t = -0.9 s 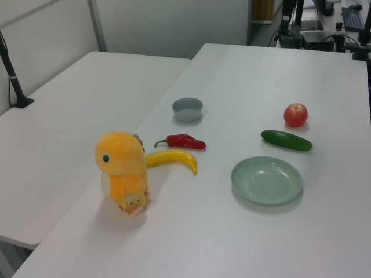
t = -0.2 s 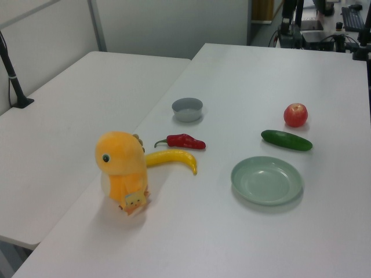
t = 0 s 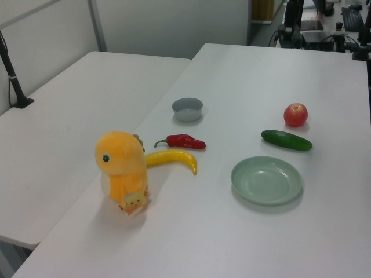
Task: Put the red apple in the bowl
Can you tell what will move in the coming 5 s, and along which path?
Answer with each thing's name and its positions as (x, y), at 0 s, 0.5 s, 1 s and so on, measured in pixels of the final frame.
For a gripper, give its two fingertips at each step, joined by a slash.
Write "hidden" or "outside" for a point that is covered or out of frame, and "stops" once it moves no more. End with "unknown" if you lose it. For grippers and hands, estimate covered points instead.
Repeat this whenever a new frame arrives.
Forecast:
red apple: (296, 115) (296, 115) (296, 115) (296, 115) (295, 115) (294, 113) (283, 98) (254, 73) (222, 69) (196, 78) (188, 93)
gripper: (290, 33)/(287, 40) (303, 57)/(302, 65) (311, 82)/(313, 92) (304, 99)/(305, 111) (299, 106)/(300, 118) (296, 109)/(297, 120) (284, 91)/(284, 102) (258, 67)/(256, 76) (226, 60)/(221, 68) (201, 76)/(194, 84) (193, 91)/(186, 99)

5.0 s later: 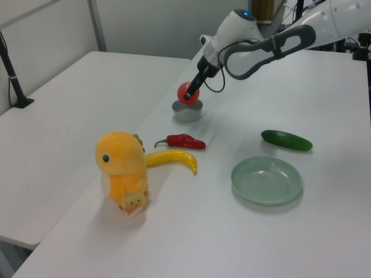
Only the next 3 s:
red apple: (188, 93) (187, 99) (185, 105) stops
gripper: (193, 91)/(186, 99) (192, 96)/(185, 105) (193, 93)/(185, 105) (191, 82)/(183, 93) (208, 57)/(201, 67) (256, 33)/(247, 39) (298, 25)/(287, 31)

